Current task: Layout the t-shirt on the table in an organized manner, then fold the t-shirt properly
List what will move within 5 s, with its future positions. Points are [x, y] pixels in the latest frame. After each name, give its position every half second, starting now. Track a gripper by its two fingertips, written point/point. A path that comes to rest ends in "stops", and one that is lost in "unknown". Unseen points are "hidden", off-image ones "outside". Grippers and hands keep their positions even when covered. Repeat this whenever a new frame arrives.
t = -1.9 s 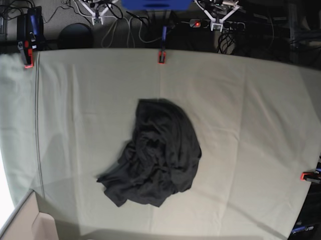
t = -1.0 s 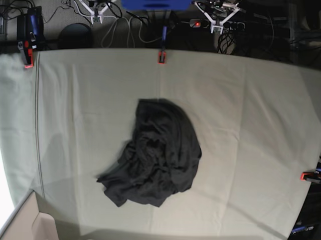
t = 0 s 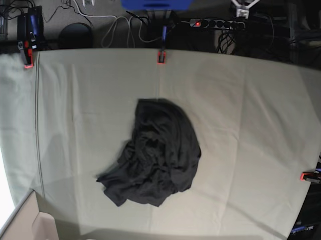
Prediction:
dark grey t-shirt: [156, 156] [156, 156] [156, 156] [156, 156] [156, 156] [156, 156] [148, 161] [125, 141] [126, 134] [126, 136] [133, 131]
robot's left gripper: outside [239, 22]/[239, 22] [251, 48]/[251, 48] [257, 49]/[240, 48] [259, 53]/[238, 53] [260, 65]/[239, 64] [261, 71]/[240, 70] [248, 110]/[226, 110] [192, 149]/[171, 148] [164, 146]/[144, 143] [179, 131]/[177, 131]
robot's right gripper: outside outside [68, 42]/[67, 42] [123, 91]/[120, 92] [154, 122]/[136, 127] [161, 121]/[146, 127] [111, 145]/[110, 145] [55, 100]/[54, 99] [63, 78]/[59, 78] [67, 75]/[57, 75] [67, 76]/[58, 75]

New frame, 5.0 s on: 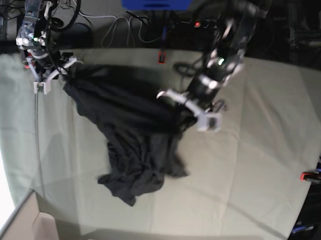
dark grey t-shirt: [133, 131] [164, 113] [169, 111] [169, 116] [170, 117] [171, 117] [171, 117] [171, 117] [168, 119] [154, 126] [141, 131]
robot's left gripper: [179, 131]/[177, 131] [253, 79]/[252, 80] [257, 79]/[254, 80] [271, 114]/[255, 122] [242, 97]/[242, 97] [270, 76]/[270, 76] [290, 62]/[290, 62] [303, 48]/[301, 50] [303, 48]/[301, 50] [304, 59]/[302, 62] [293, 73]/[291, 76]
robot's right gripper: [67, 76]/[58, 75] [67, 87]/[57, 86] [78, 82]/[68, 83] [88, 82]/[76, 82] [82, 80]/[70, 80] [90, 99]/[76, 100] [117, 136]/[103, 138] [128, 141]/[114, 142] [115, 142]/[115, 142] [56, 166]/[56, 166] [18, 169]/[17, 169]

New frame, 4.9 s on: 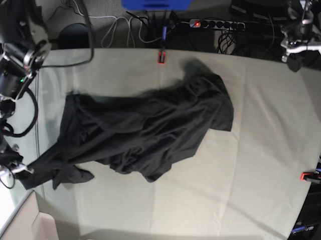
dark grey t-shirt: [141, 131] [140, 130] [140, 130] [140, 130] [140, 130] [140, 130] [141, 131] [150, 129] [162, 122] [167, 119] [167, 119]
robot's left gripper: [296, 67]/[294, 70] [281, 87]/[272, 98] [242, 111]/[232, 124] [230, 113]/[215, 124] [236, 106]/[222, 116] [238, 107]/[229, 114] [229, 109]/[228, 109] [299, 117]/[299, 117] outside stops
robot's right gripper: [20, 175]/[20, 174] [20, 166]/[10, 160] [17, 156]/[2, 150] [26, 137]/[11, 132] [29, 136]/[14, 131] [32, 131]/[17, 126] [37, 120]/[22, 115] [52, 113]/[37, 109] [89, 94]/[71, 95] [131, 82]/[113, 89] [122, 104]/[104, 111]

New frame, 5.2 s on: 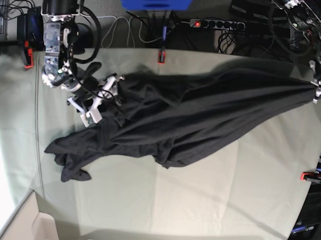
dark grey t-shirt: [167, 119] [167, 119] [167, 119] [167, 119] [167, 119] [167, 119] [167, 119] [166, 115] [164, 106] [163, 103] [154, 135]
robot's left gripper: outside [318, 91]/[318, 91] [318, 91]/[318, 92] [319, 92]/[319, 92] [319, 92]/[319, 92] [318, 91]/[318, 92] [318, 93]/[317, 93] [318, 94]/[318, 95] [318, 98]/[318, 98] outside [306, 145]/[306, 146]
robot's right gripper: [122, 101]/[105, 108] [125, 100]/[121, 102] [109, 99]/[109, 99] [76, 60]/[75, 60] [99, 82]/[89, 85] [113, 99]/[97, 104] [118, 96]/[104, 100] [102, 93]/[101, 93] [72, 52]/[71, 52] [51, 42]/[50, 42] [19, 116]/[18, 116]

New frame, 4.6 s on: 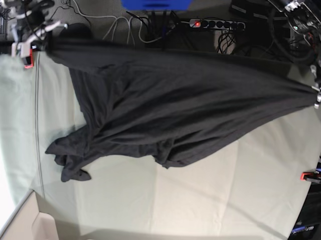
dark grey t-shirt: [163, 103] [152, 143] [142, 179] [137, 201] [131, 223] [145, 194] [166, 149] [166, 135] [165, 129] [165, 132] [165, 142]
robot's left gripper: outside [302, 166]/[301, 166] outside outside outside [299, 187]/[299, 188] [301, 107]/[301, 107] [293, 89]/[293, 89] [288, 75]/[287, 76] [288, 76]/[287, 76] [297, 110]/[296, 111]
robot's right gripper: [49, 48]/[48, 48] [7, 136]/[7, 136] outside outside outside [17, 177]/[16, 177] [30, 79]/[30, 79] [36, 65]/[35, 65] [42, 54]/[41, 54] [42, 54]/[41, 54] [33, 93]/[32, 93]

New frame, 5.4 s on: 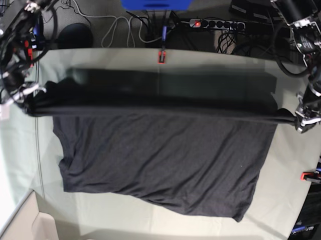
dark grey t-shirt: [164, 149] [162, 151] [162, 151] [161, 153] [160, 154] stops
robot's left gripper: [300, 130]/[300, 130] [282, 131]/[281, 131] [282, 142]/[282, 142] [286, 164]/[286, 165] [275, 152]/[264, 163] [278, 123]/[268, 133] [276, 128]/[264, 136] [269, 133]/[253, 136] [271, 134]/[255, 137] [279, 134]/[263, 136] [277, 125]/[262, 127]
robot's right gripper: [31, 110]/[31, 110] [49, 101]/[49, 101] [50, 113]/[49, 112] [50, 136]/[49, 136] [53, 133]/[40, 131] [56, 103]/[43, 101] [56, 99]/[43, 98] [56, 97]/[43, 95] [56, 96]/[43, 95] [57, 97]/[44, 95] [59, 97]/[46, 96]

